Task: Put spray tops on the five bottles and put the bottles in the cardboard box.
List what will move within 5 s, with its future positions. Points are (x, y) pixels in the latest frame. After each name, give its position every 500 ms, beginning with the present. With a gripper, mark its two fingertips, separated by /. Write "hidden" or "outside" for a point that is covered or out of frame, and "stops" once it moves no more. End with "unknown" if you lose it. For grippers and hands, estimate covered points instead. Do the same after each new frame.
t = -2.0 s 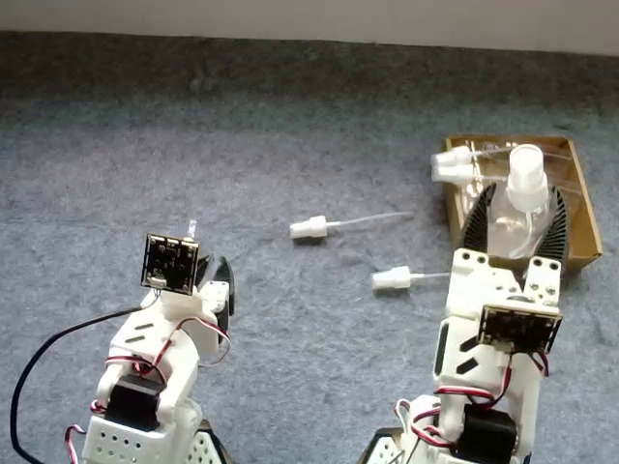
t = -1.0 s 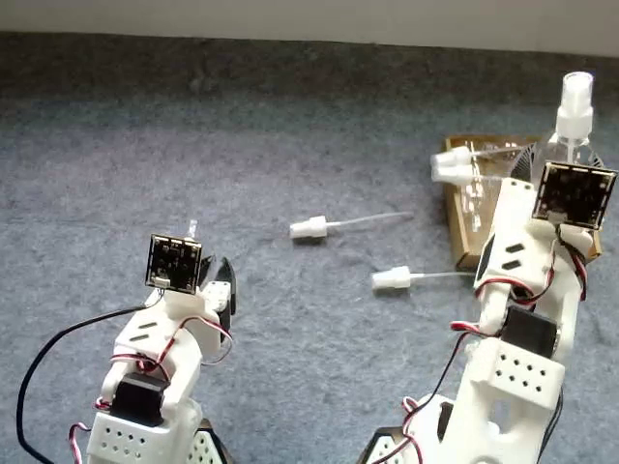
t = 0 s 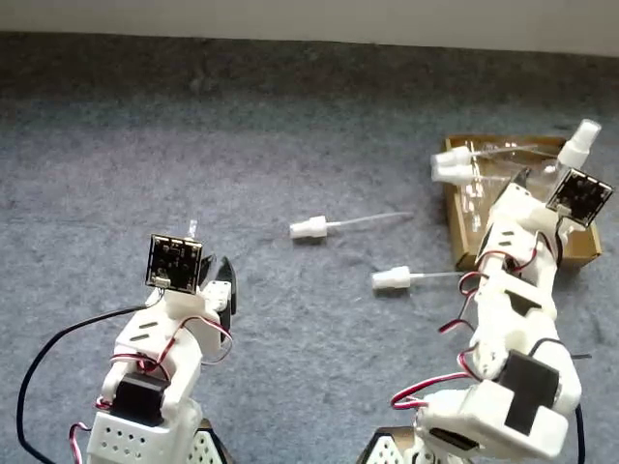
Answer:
clear bottle with white spray top: (553, 181) (531, 176) (519, 183) (521, 183) (522, 186) (523, 191) (524, 195) (524, 198) (524, 198) hidden (524, 198)
left gripper: (213, 255)/(225, 256) (213, 255)/(225, 256) (213, 255)/(225, 256) (213, 255)/(225, 256) (214, 252)/(226, 253) (215, 247)/(227, 248) (216, 244)/(227, 244) (217, 243)/(227, 244) (217, 243)/(227, 244) (213, 248)/(224, 249) (203, 262)/(216, 263)
right gripper: (528, 168)/(573, 191) (506, 169)/(550, 183) (498, 176)/(542, 186) (500, 176)/(544, 187) (502, 177)/(549, 190) (504, 179)/(554, 193) (513, 171)/(567, 186) (530, 149)/(590, 166) (544, 135)/(607, 153) (536, 139)/(602, 155) (499, 159)/(565, 166)

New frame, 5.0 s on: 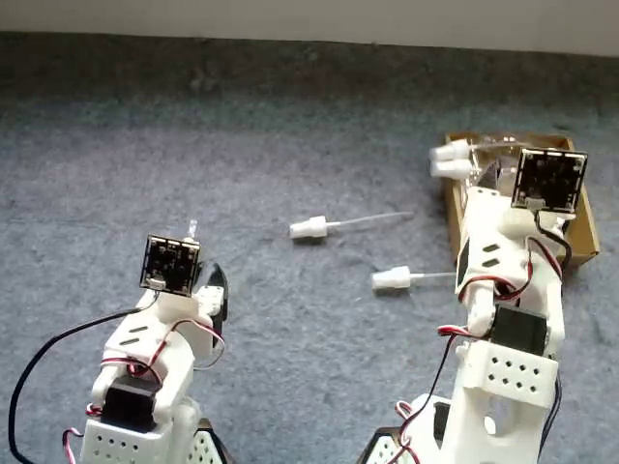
left gripper: (203, 262)/(216, 263) (164, 278)/(177, 278) (126, 295)/(138, 294) (99, 314)/(112, 310) (81, 334)/(93, 328) (71, 346)/(82, 338) (81, 340)/(93, 333) (83, 338)/(96, 332) stops
right gripper: (499, 159)/(565, 166) (450, 196)/(514, 195) (400, 233)/(463, 223) (344, 248)/(404, 229) (284, 248)/(338, 218) (235, 267)/(279, 223) (231, 245)/(281, 200) (191, 244)/(244, 215) (175, 261)/(230, 244) (168, 279)/(224, 274) (165, 274)/(222, 272)

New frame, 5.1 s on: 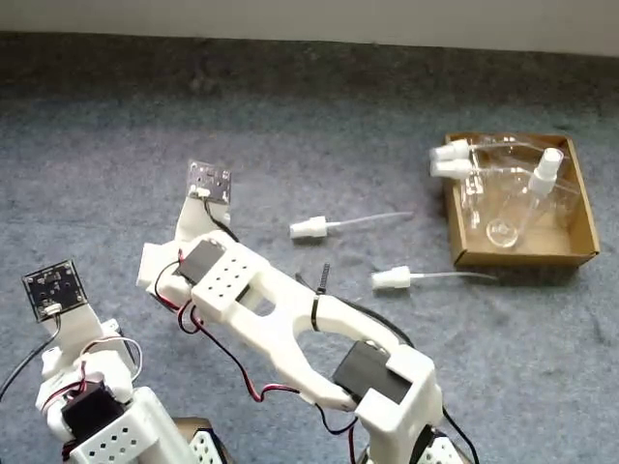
right gripper: (164, 275)/(221, 272) (160, 269)/(218, 266) (172, 286)/(215, 281) (216, 292)/(257, 276) (259, 297)/(299, 272) (287, 303)/(323, 268) (304, 308)/(336, 265) (296, 278)/(341, 241) (336, 275)/(382, 229) (341, 285)/(380, 235) (334, 296)/(365, 245)

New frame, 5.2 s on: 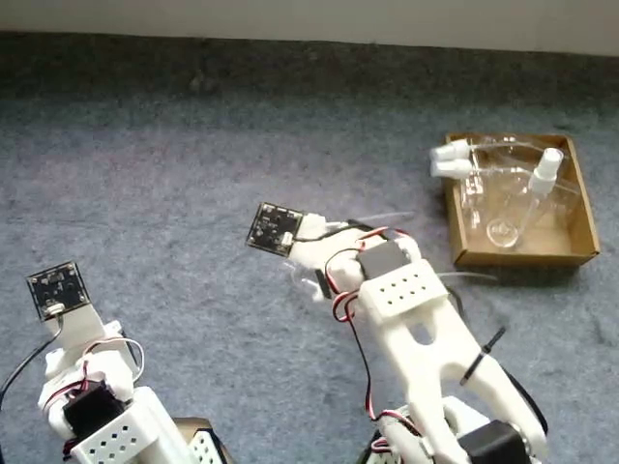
left gripper: (89, 339)/(102, 334) (89, 339)/(102, 334) (94, 337)/(106, 332) (102, 333)/(114, 329) stops
right gripper: (332, 301)/(359, 248) (321, 301)/(343, 253) (313, 303)/(333, 257) (309, 306)/(327, 263) (307, 305)/(327, 264) (306, 304)/(327, 265) (307, 301)/(330, 264) (313, 295)/(339, 261) (315, 273)/(352, 238) (317, 252)/(366, 216) (334, 239)/(389, 206)

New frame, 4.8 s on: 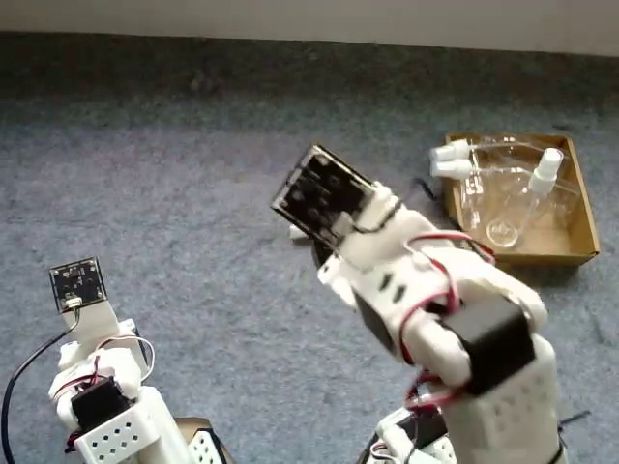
clear open bottle: hidden hidden (420, 255) (411, 264) (400, 267) (399, 270) (399, 270) (399, 270) (401, 269) (411, 268) (427, 267)
left gripper: (104, 332)/(117, 329) (104, 330)/(117, 329) (104, 327)/(116, 328) (97, 319)/(110, 323) (88, 313)/(99, 322) (77, 312)/(88, 321) (49, 295)/(61, 301) (22, 278)/(34, 282) (9, 256)/(20, 259) (54, 213)/(65, 224) (133, 185)/(146, 196)
right gripper: (318, 239)/(373, 202) (358, 238)/(411, 212) (388, 240)/(441, 223) (380, 247)/(432, 240) (369, 248)/(418, 240) (368, 252)/(417, 243) (368, 252)/(417, 243) (368, 252)/(417, 243) (370, 252)/(419, 243) (382, 250)/(432, 244) (399, 248)/(450, 246)

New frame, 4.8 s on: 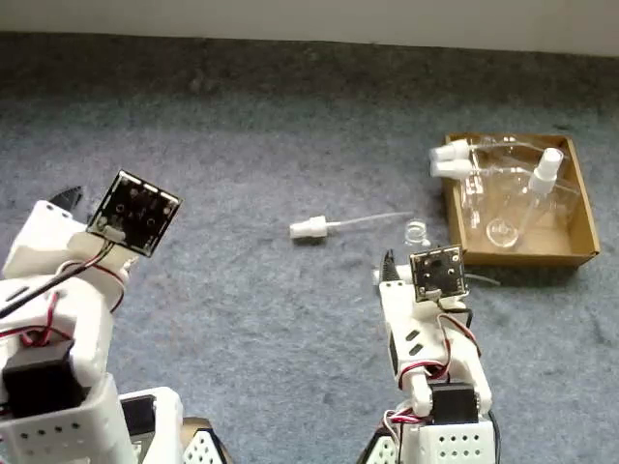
clear open bottle: (418, 267) (431, 267) (431, 267) (431, 267) (431, 267) (431, 267) (431, 267) (433, 261) (434, 256) stops
white spray top with tube: (339, 224) (339, 224) (339, 224) (339, 224) (340, 223) (345, 231) (352, 233) (355, 217) (336, 192) (303, 183) (261, 250)
left gripper: (81, 188)/(92, 203) (189, 209)/(201, 222) (251, 228)/(270, 257) (299, 216)/(306, 250) (321, 218)/(324, 257) (322, 223)/(324, 259) (327, 228)/(328, 252) (328, 217)/(330, 234) (307, 196)/(312, 214) (273, 189)/(280, 210) (225, 247)/(226, 268)
right gripper: (389, 249)/(440, 245) (403, 248)/(454, 246) (404, 248)/(455, 246) (404, 248)/(455, 246) (404, 248)/(455, 246) (404, 248)/(455, 246) (404, 248)/(455, 246) (406, 241)/(457, 241) (407, 236)/(459, 237) stops

